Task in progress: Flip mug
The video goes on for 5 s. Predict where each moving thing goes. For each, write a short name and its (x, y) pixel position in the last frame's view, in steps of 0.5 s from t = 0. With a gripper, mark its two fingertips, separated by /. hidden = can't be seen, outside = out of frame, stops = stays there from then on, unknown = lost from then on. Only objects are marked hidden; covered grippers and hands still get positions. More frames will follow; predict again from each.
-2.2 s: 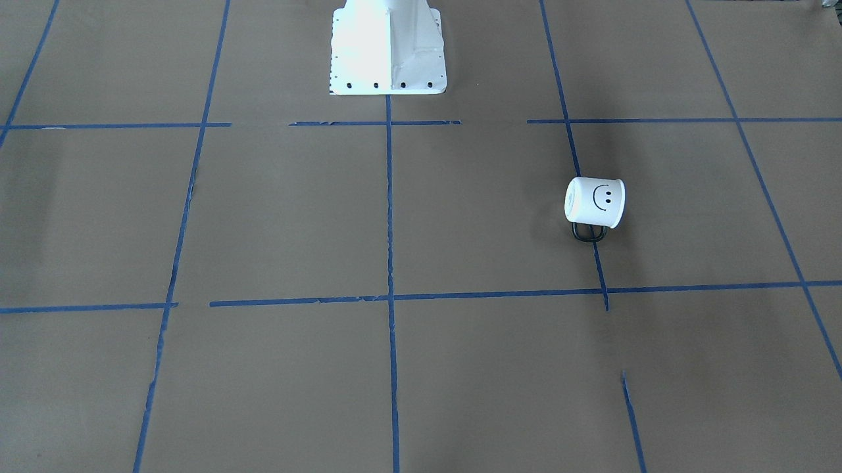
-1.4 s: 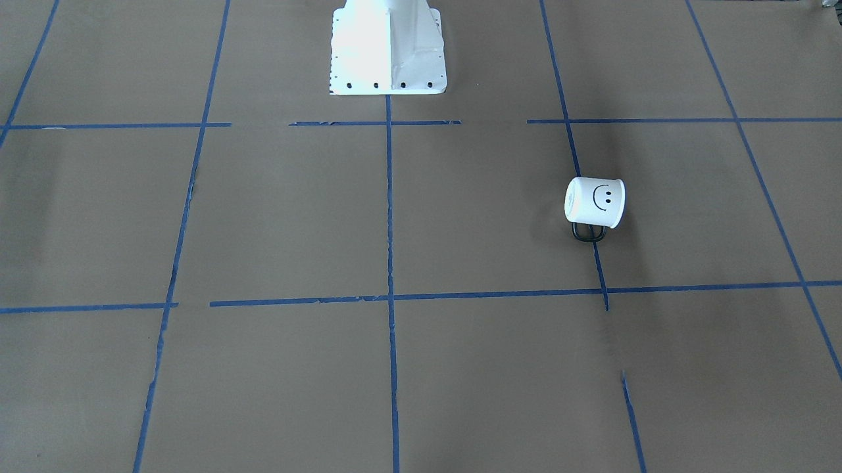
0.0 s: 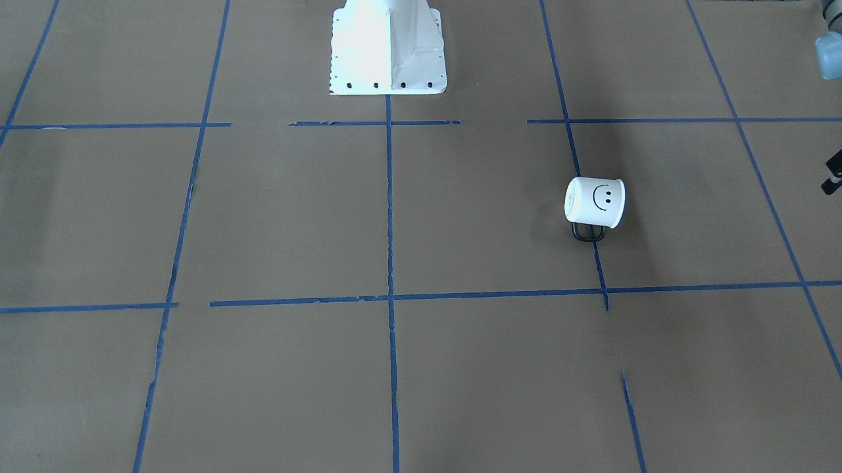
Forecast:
white smiley mug with black handle: (595, 205) (595, 205) (595, 205) (595, 205) (592, 205) (588, 204) (583, 203) (555, 200) (501, 195) (457, 197) (432, 195)
robot's left gripper: (820, 195)/(777, 190) (716, 182)/(687, 169) (670, 190)/(649, 166) (634, 203)/(617, 176) (605, 197)/(592, 168) (579, 178)/(577, 172) (576, 182)/(575, 180) (566, 175)/(564, 173) (493, 177)/(491, 177) (421, 183)/(418, 183) (381, 188)/(378, 189)

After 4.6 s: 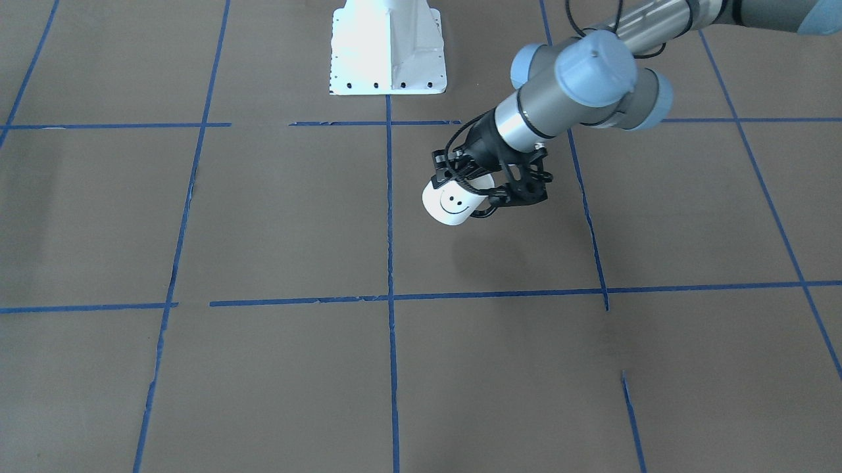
white smiley mug with black handle: (457, 197) (425, 194) (396, 192) stops
robot's left gripper: (409, 183)/(406, 183) (378, 188)/(375, 189) (378, 190)/(366, 192) (424, 176)/(374, 178) (619, 211)/(563, 204) outside/(795, 193) outside outside stops

